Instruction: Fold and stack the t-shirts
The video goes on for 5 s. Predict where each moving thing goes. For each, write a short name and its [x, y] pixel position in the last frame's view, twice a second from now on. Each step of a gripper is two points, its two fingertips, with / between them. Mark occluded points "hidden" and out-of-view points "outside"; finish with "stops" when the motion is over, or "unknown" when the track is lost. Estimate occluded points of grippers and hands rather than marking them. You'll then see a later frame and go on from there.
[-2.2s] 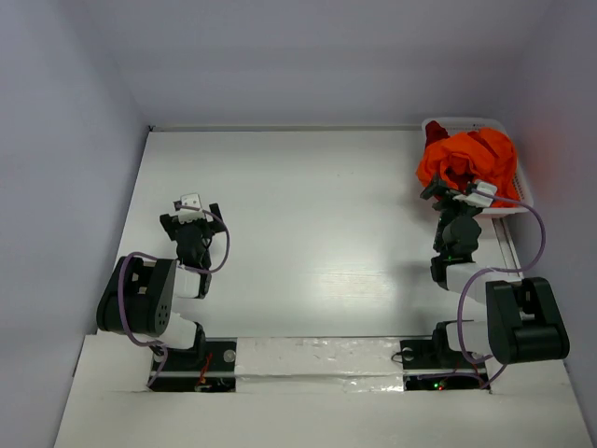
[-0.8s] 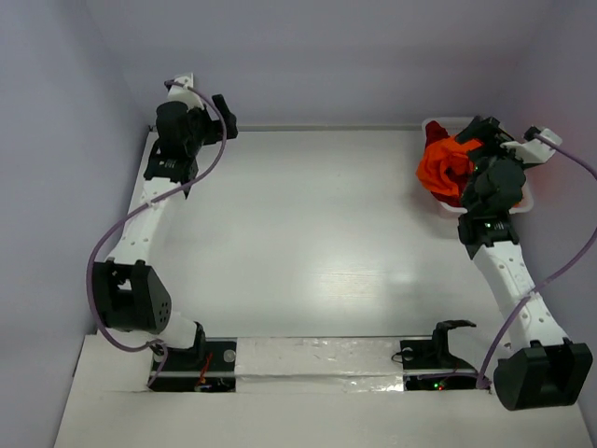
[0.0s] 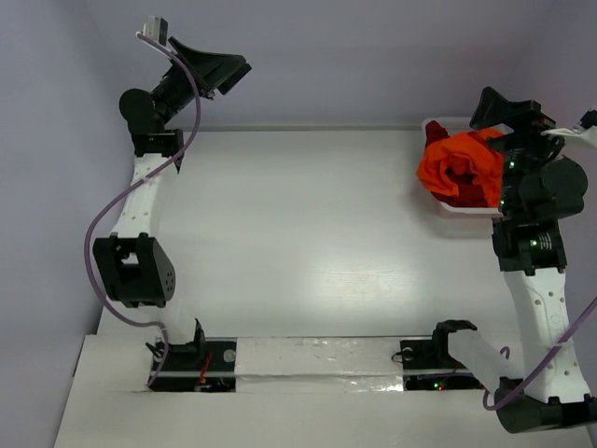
robot's left gripper: [247, 63]/[241, 55] [223, 41]/[218, 42] [177, 46]/[197, 108] [191, 70]/[188, 75] [202, 134]/[223, 115] [208, 159]/[234, 142] [207, 160]/[234, 143] [205, 155]/[232, 138] [206, 156]/[233, 139] [205, 151]/[233, 133] [205, 149]/[232, 132]
robot's right gripper: [487, 85]/[518, 104] [485, 86]/[514, 109] [482, 79]/[508, 105] [482, 83]/[510, 110] [444, 131]/[474, 151] [435, 177]/[461, 193] [447, 167]/[469, 186] [443, 173]/[463, 191] [446, 175]/[461, 189] [443, 184]/[457, 197] [447, 185]/[460, 197]

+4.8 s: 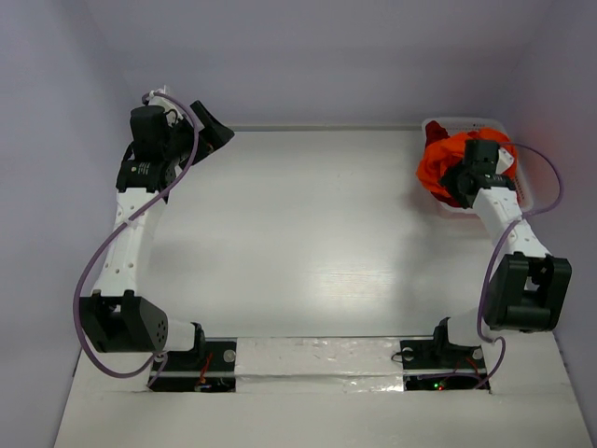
orange t-shirt: [468, 165] [468, 165] [468, 165] [467, 163] [443, 155] [366, 203] [267, 299] [272, 267] [289, 250] [299, 243] [298, 243]
robot's left gripper: [205, 149]/[232, 132] [205, 150]/[232, 133] [205, 150]/[232, 133] [205, 150]/[232, 133] [214, 165]/[239, 147] [215, 196]/[240, 180] [216, 228]/[241, 212] [201, 189]/[230, 173] [228, 219]/[251, 208] [250, 250]/[270, 244] [254, 239]/[273, 236]
robot's right gripper: [446, 184]/[459, 197] [448, 187]/[461, 199] [453, 189]/[460, 196] [456, 189]/[456, 189] [400, 96]/[400, 96] [316, 119]/[316, 119] [231, 225]/[231, 225] [281, 157]/[281, 157] [305, 129]/[305, 129] [301, 129]/[301, 129] [292, 132]/[292, 132]

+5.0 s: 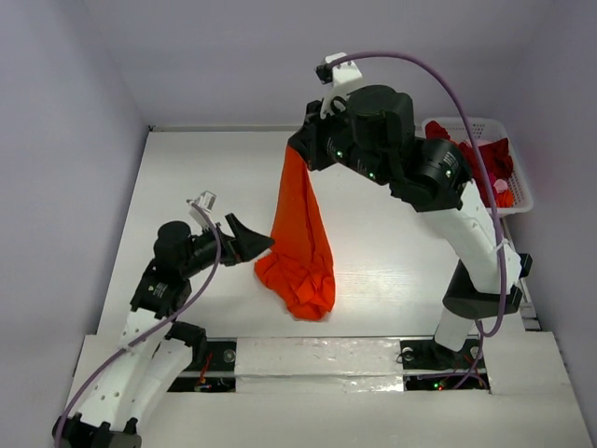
orange t-shirt: [298, 245] [292, 240] [284, 289] [282, 317] [284, 290] [299, 268] [307, 255] stops
robot's left gripper: [254, 243]/[273, 239] [244, 237]/[263, 231] [229, 235]/[248, 222] [224, 232]/[243, 216] [202, 203]/[224, 184] [222, 212]/[246, 194] [262, 250]/[286, 242] [291, 278]/[319, 278] [299, 254]/[330, 259] [313, 270]/[343, 284] [318, 277]/[347, 294]
robot's right gripper: [292, 135]/[292, 135] [284, 129]/[284, 129] [253, 250]/[253, 250] [260, 304]/[260, 304] [289, 193]/[289, 193] [324, 149]/[324, 149] [342, 134]/[342, 134] [325, 141]/[325, 141] [329, 144]/[329, 144] stops

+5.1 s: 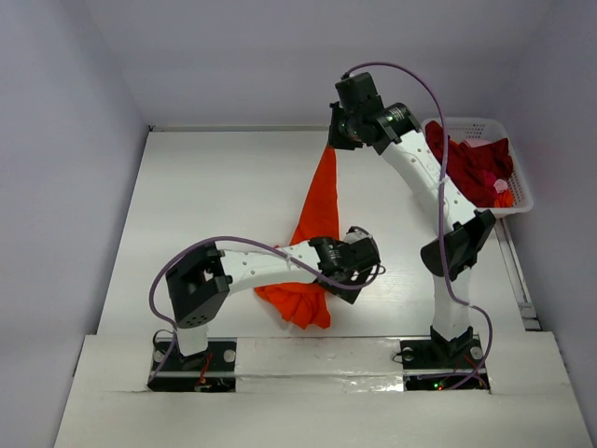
robot's left gripper: [318, 279]/[346, 295] [320, 287]/[346, 306] [321, 277]/[347, 295] [319, 275]/[343, 292] [333, 280]/[356, 300] [328, 280]/[349, 299] [334, 287]/[343, 295] [335, 288]/[342, 294] [336, 290]/[338, 292] [333, 279]/[335, 280] [316, 228]/[318, 229]
robot's right gripper: [331, 142]/[331, 142] [333, 144]/[333, 144] [332, 145]/[332, 145] [332, 146]/[332, 146] [333, 146]/[333, 146] [335, 146]/[335, 146] [334, 146]/[334, 146] [334, 147]/[334, 147] [333, 148]/[333, 148] [336, 151]/[336, 151] [358, 139]/[358, 139]

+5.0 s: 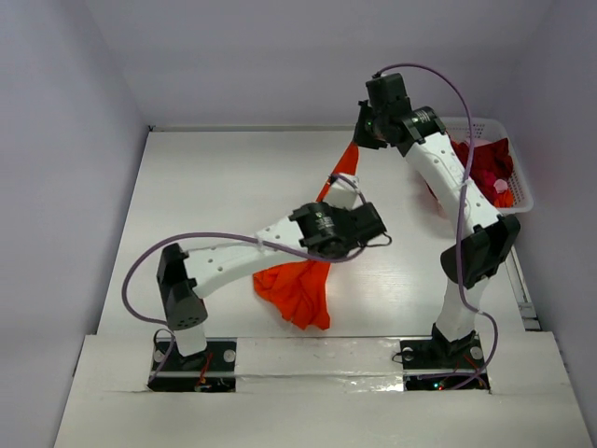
orange t-shirt: [311, 249] [320, 231] [318, 217] [323, 202] [303, 179] [302, 172] [311, 187] [321, 225] [320, 246] [312, 246] [312, 235]
robot's left gripper: [319, 232]/[321, 232] [282, 200]/[284, 200] [248, 177]/[251, 176] [233, 163]/[236, 162] [185, 135]/[187, 134] [166, 115]/[169, 114] [154, 126]/[156, 125] [153, 157]/[154, 156] [154, 164]/[155, 164] [162, 149]/[164, 148] [223, 131]/[226, 130]
robot's right gripper: [356, 140]/[356, 140] [382, 123]/[382, 123] [388, 136]/[388, 136] [412, 118]/[412, 118] [433, 102]/[433, 102] [450, 78]/[450, 78] [475, 103]/[475, 103] [493, 161]/[493, 161] [512, 178]/[512, 178] [460, 153]/[460, 153] [408, 133]/[408, 133]

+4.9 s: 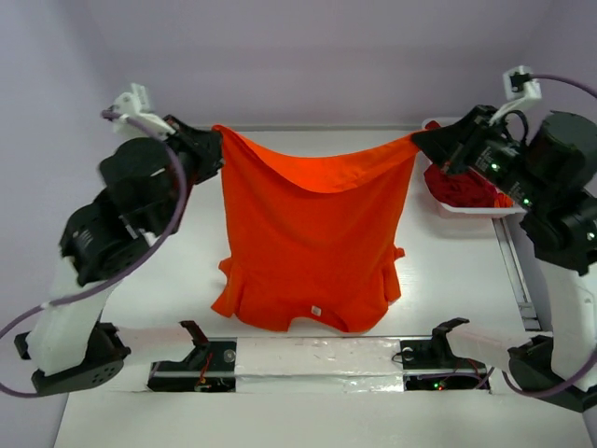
robot's left gripper: [217, 132]/[220, 131] [221, 125]/[223, 124] [222, 128]/[224, 127] [232, 127]/[233, 126] [237, 122]/[238, 121] [223, 127]/[225, 126] [190, 142]/[218, 122] [287, 165]/[318, 158] [308, 233]/[340, 244] [343, 267]/[367, 291] [376, 266]/[399, 292]
robot's right gripper: [414, 132]/[414, 132] [382, 134]/[382, 134] [354, 132]/[354, 132] [357, 140]/[357, 140] [361, 137]/[361, 137] [354, 130]/[354, 130] [352, 130]/[352, 130] [350, 130]/[350, 130] [356, 127]/[356, 127] [362, 126]/[362, 126] [363, 125]/[363, 125]

